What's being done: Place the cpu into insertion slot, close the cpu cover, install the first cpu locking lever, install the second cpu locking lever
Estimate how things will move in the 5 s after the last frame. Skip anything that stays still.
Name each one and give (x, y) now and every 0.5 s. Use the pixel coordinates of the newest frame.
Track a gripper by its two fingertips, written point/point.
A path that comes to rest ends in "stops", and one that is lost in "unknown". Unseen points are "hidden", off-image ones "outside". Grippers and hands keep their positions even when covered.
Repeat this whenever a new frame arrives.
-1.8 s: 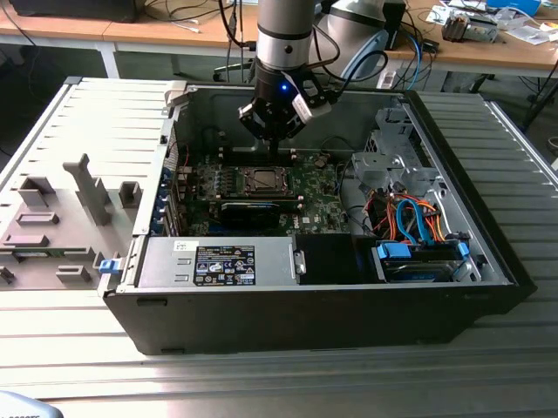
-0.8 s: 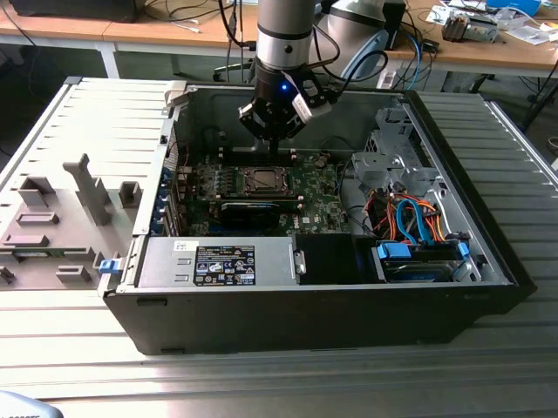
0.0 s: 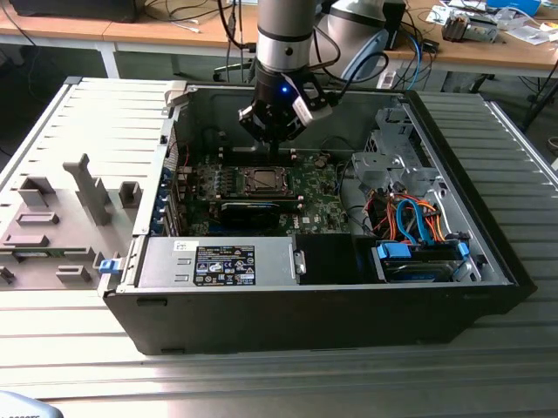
gripper: (273, 158)/(273, 158) (273, 161)/(273, 161) (274, 164)/(273, 164) (274, 167)/(273, 167) (274, 169)/(274, 169) (274, 171)/(274, 171) (274, 174)/(274, 174) (275, 177)/(274, 177) (275, 181)/(275, 181) stops

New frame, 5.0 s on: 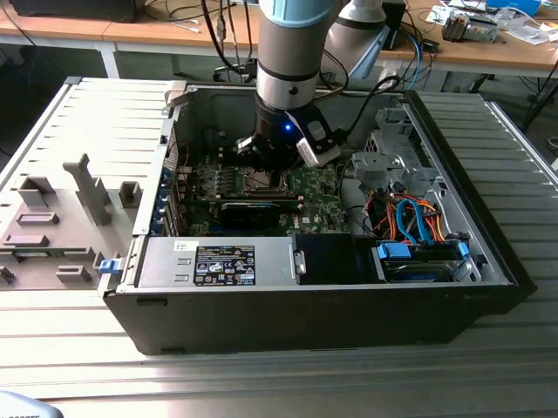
gripper: (275, 185)/(275, 185) (258, 193)/(258, 193) (256, 196)/(256, 196) (254, 199)/(254, 199) (254, 195)/(253, 195) (253, 190)/(253, 190) (248, 191)/(247, 191) (242, 192)/(242, 193) stops

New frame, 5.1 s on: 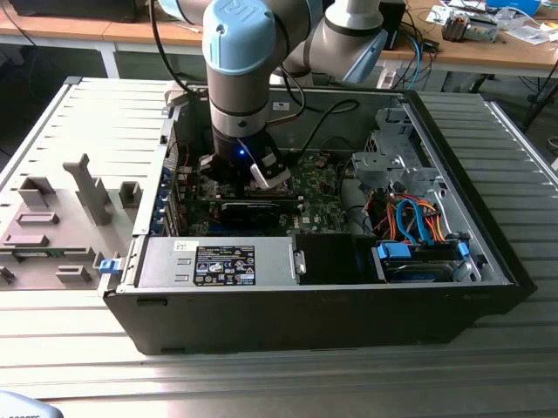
metal CPU locking lever: (243, 189) (243, 189) (244, 189) (245, 188) (248, 187) (252, 186) (256, 186) (260, 188) (263, 190) stops
gripper: (240, 194)/(240, 194) (240, 193)/(240, 193) (240, 194)/(240, 194) (241, 190)/(240, 190) (245, 190)/(244, 190) (250, 190)/(249, 190) (257, 190)/(256, 190) (266, 190)/(266, 190) (275, 189)/(274, 189) (282, 187)/(282, 187) (280, 184)/(280, 184)

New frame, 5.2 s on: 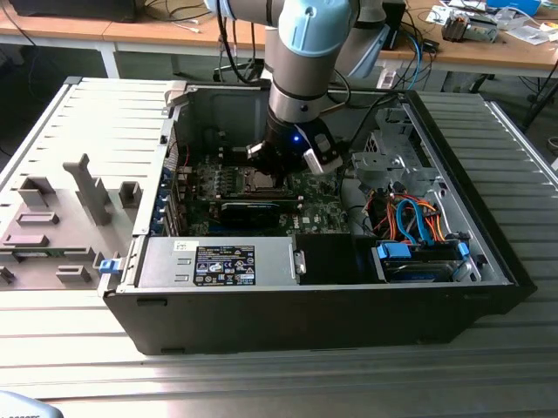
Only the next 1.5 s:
gripper: (279, 186)/(279, 186) (273, 183)/(272, 183) (270, 181)/(269, 181) (270, 177)/(270, 177)

